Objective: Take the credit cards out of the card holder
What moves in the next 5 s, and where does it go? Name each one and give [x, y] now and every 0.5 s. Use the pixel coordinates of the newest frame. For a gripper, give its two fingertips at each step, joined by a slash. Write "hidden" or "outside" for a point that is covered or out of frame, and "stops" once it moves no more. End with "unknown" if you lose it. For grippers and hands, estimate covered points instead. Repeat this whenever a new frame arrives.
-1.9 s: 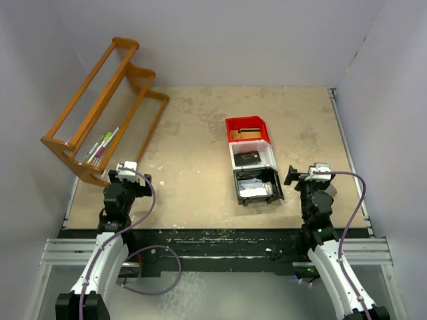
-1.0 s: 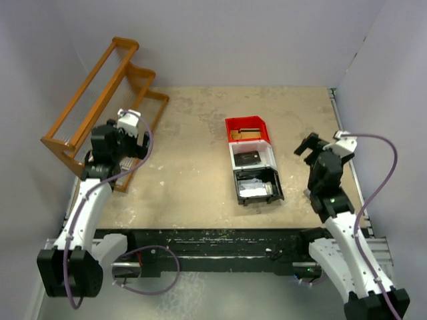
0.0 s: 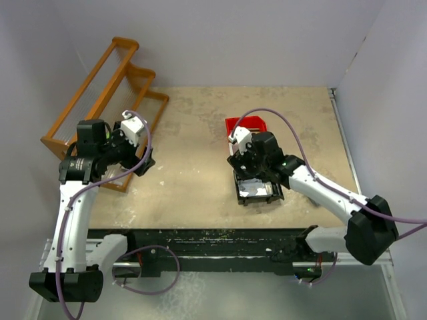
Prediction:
black, white and red three-bin tray: [254, 159] [254, 159] [255, 162] [237, 158] [227, 151] [222, 147] stops
grey card holder: [321, 192] [321, 192] [321, 192] [321, 192] [321, 192] hidden [321, 192] [321, 192] [321, 192] [321, 192] [301, 175]
robot's right gripper: [235, 168]/[249, 153] [241, 175]/[252, 159] [238, 168]/[240, 164] [219, 158]/[222, 155] [205, 140]/[209, 139] [200, 137]/[222, 136] [279, 156]/[299, 172] [309, 168]/[322, 189] [313, 177]/[325, 196] [314, 182]/[326, 199] [294, 165]/[305, 177]

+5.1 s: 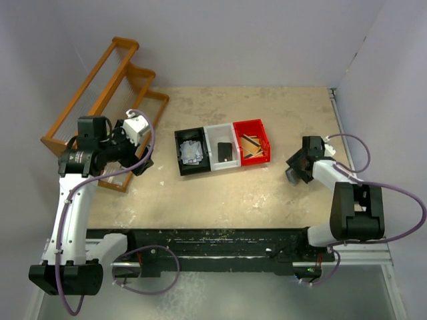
grey card holder: [298, 173] [269, 176] [236, 184] [203, 191] [202, 191] [200, 189] [192, 169] [181, 155] [170, 150] [165, 152] [167, 159]
robot's left gripper: [135, 145]/[153, 162] [134, 143]/[152, 161] [133, 144]/[151, 162] [131, 144]/[150, 161] [131, 142]/[149, 160] [131, 142]/[150, 160] [140, 137]/[159, 148] [153, 141]/[167, 145] [158, 143]/[170, 146] [162, 145]/[165, 146] [164, 148]/[165, 151]
robot's right gripper: [291, 165]/[301, 176] [253, 172]/[263, 179] [199, 183]/[218, 187] [191, 191]/[214, 190] [192, 194]/[214, 191] [194, 191]/[210, 187] [187, 179]/[203, 174] [176, 167]/[191, 160] [159, 161]/[175, 151] [154, 164]/[176, 151] [167, 175]/[175, 162]

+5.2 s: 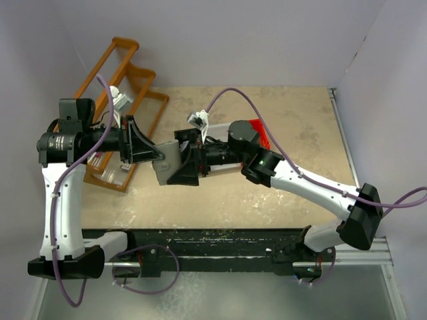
grey card holder: [168, 162] [169, 161] [166, 155] [161, 154] [160, 157] [159, 157] [160, 157] [160, 157] [160, 161] [161, 164] [166, 163]
robot's left gripper: [164, 151]/[165, 154] [154, 141]/[164, 154] [144, 143]/[160, 156] [144, 147]/[157, 155] [144, 148]/[154, 154] [147, 150]/[159, 159] [148, 155]/[154, 159] [140, 150]/[145, 153] [141, 153]/[150, 159] [150, 159]/[150, 160] [153, 162]/[153, 162]
robot's right gripper: [168, 180]/[170, 167] [168, 168]/[170, 165] [161, 167]/[166, 165] [158, 163]/[163, 161] [158, 166]/[163, 163] [158, 166]/[163, 163] [159, 165]/[164, 163] [158, 165]/[163, 163] [159, 170]/[164, 167] [162, 173]/[165, 170] [166, 172]/[169, 170]

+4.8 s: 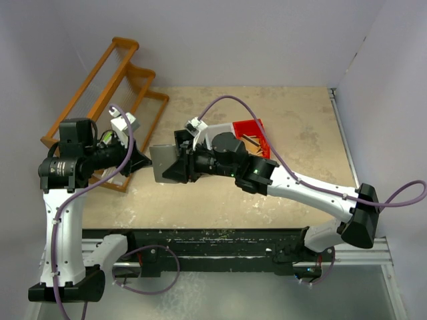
grey card holder: [164, 163] [167, 162] [166, 162] [161, 166] [155, 173] [159, 168] [159, 164] [176, 160] [174, 185] [171, 187] [175, 179]
robot's left gripper: [151, 161]/[151, 161] [150, 159]/[156, 167] [155, 163]/[155, 163] [150, 156]/[150, 156] [149, 154]/[149, 154] [149, 153]/[149, 154] [148, 153]/[149, 153] [146, 147]/[159, 163] [151, 157]/[161, 178] [159, 168]/[162, 177] [166, 165]/[166, 166]
robot's right gripper: [164, 172]/[168, 170] [167, 171]/[170, 168] [166, 169]/[169, 167] [171, 169]/[181, 161] [170, 173]/[182, 157] [144, 191]/[163, 167] [159, 169]/[159, 169] [176, 162]/[176, 162] [179, 177]/[179, 177] [174, 182]/[174, 182] [184, 190]/[181, 177]

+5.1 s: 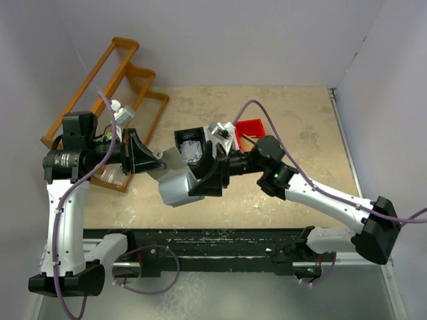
grey card holder: [176, 177] [177, 173] [178, 168] [178, 165] [178, 164] [176, 162] [175, 163] [175, 167] [179, 170] [179, 172] [173, 172]
robot's left gripper: [166, 163]/[166, 163] [167, 155]/[167, 156] [167, 155]/[167, 155] [166, 155]/[166, 155] [165, 154]/[165, 155] [165, 153]/[165, 154] [165, 155]/[165, 155] [166, 159]/[166, 159] [164, 152]/[165, 163] [161, 168]/[166, 189] [157, 162]/[164, 177]
robot's right gripper: [188, 193]/[184, 180] [187, 199]/[186, 187] [189, 190]/[190, 184] [188, 186]/[191, 178] [190, 189]/[193, 180] [192, 185]/[193, 180] [185, 185]/[191, 172] [177, 175]/[182, 164] [174, 161]/[175, 160] [182, 171]/[184, 170] [173, 169]/[175, 169]

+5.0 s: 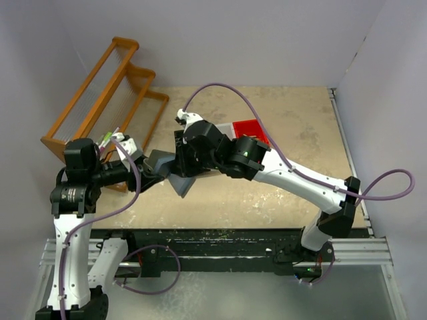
grey card holder: [173, 172] [173, 179] [172, 184] [172, 180] [172, 174] [169, 161] [169, 159] [170, 158] [168, 161] [166, 164] [163, 168]
robot's left gripper: [158, 162]/[164, 176] [167, 170]/[167, 174] [166, 171]/[166, 180] [167, 172]/[167, 174] [168, 164]/[168, 165] [168, 150]/[168, 150] [168, 150]/[168, 151] [167, 150]/[167, 150] [166, 149]/[166, 150] [167, 157]/[166, 159] [166, 162]/[166, 163]
robot's right gripper: [173, 170]/[175, 169] [172, 182]/[173, 181] [172, 184]/[173, 183] [174, 185]/[175, 184] [193, 155]/[200, 145] [172, 173]/[176, 168] [173, 169]/[176, 167] [171, 162]/[172, 160] [169, 161]/[170, 160] [168, 166]/[168, 166] [169, 171]/[169, 170]

